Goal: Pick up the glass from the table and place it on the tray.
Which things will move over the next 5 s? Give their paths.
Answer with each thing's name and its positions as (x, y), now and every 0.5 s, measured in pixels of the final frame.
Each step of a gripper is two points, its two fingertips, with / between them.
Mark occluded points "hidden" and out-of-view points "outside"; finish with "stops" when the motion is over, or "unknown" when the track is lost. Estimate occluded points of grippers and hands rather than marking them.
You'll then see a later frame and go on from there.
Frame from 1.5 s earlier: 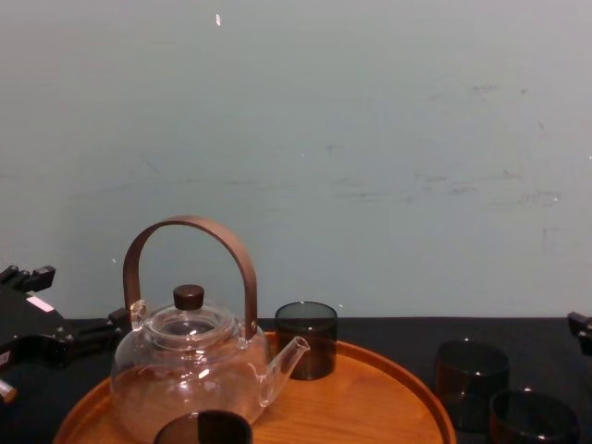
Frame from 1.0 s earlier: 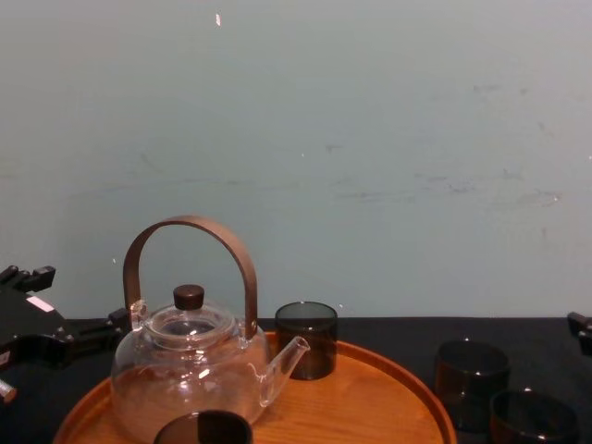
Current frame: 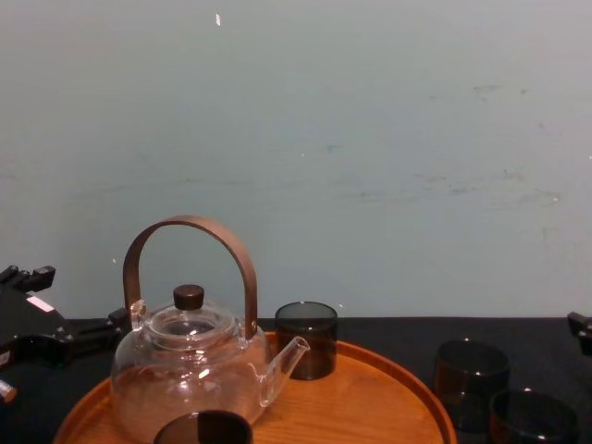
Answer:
right gripper: (573, 322)/(590, 287) (576, 331)/(590, 294) (580, 340)/(590, 302) (566, 366)/(590, 325) (546, 398)/(590, 351) (530, 427)/(590, 378) (525, 442)/(588, 402) (516, 442)/(575, 413) (507, 442)/(563, 422) (503, 442)/(554, 418) (500, 442)/(549, 413)

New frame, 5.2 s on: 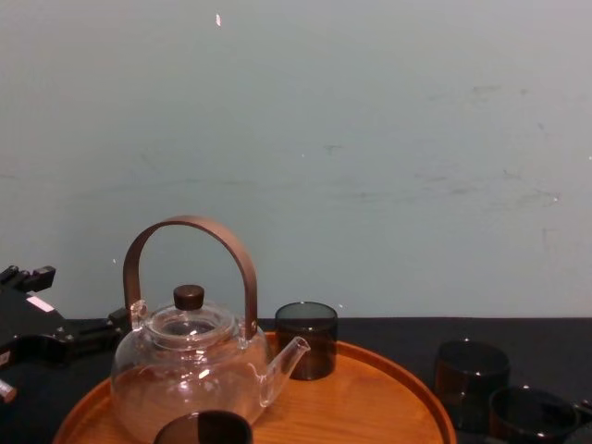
smoky glass cup: (532, 433) (530, 420) (512, 400) (444, 379) (369, 391) (334, 417) (333, 431) (330, 439) (333, 442) (339, 442) (343, 442)
right gripper: (499, 442)/(547, 412) (491, 434)/(544, 396) (468, 417)/(528, 375) (399, 395)/(461, 347) (327, 412)/(388, 357) (291, 440)/(354, 385) (288, 442)/(352, 402) (284, 442)/(349, 417) (280, 442)/(351, 417) (291, 442)/(364, 417) (338, 442)/(410, 417)

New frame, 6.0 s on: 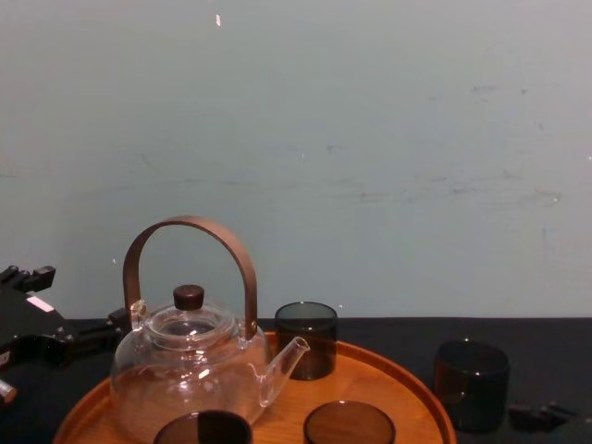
smoky glass cup: (472, 385) (472, 385) (472, 385) (472, 385) (472, 385) (472, 385) (472, 385) (472, 384) (472, 382) (472, 368) (454, 356)
right gripper: (444, 442)/(514, 417) (501, 407)/(563, 371) (493, 395)/(552, 360) (470, 396)/(529, 361) (459, 396)/(516, 360) (453, 392)/(508, 356) (439, 389)/(494, 354) (437, 388)/(491, 354) (438, 387)/(490, 353) (439, 372)/(490, 339) (421, 361)/(471, 326)

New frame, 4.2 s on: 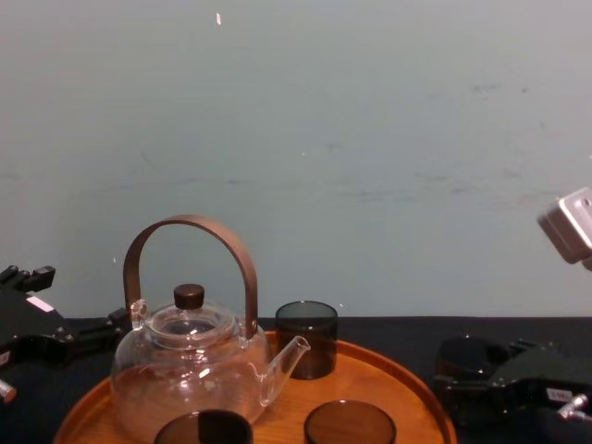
smoky glass cup: (472, 381) (473, 356) (437, 356) (402, 356) (384, 361) (379, 369) (376, 379) stops
right gripper: (438, 386)/(490, 352) (439, 361)/(490, 327) (405, 361)/(455, 326) (370, 362)/(419, 325) (352, 366)/(401, 329) (347, 374)/(396, 338) (343, 385)/(392, 348) stops

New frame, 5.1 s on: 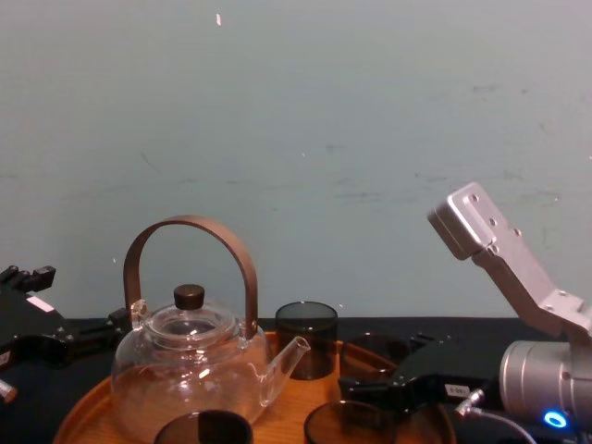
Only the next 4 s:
right gripper: (342, 387)/(391, 350) (343, 388)/(392, 351) (342, 390)/(395, 349) (346, 384)/(400, 342) (355, 373)/(408, 332) (367, 338)/(421, 299) (407, 292)/(463, 258) (493, 290)/(552, 261) (531, 292)/(588, 264)

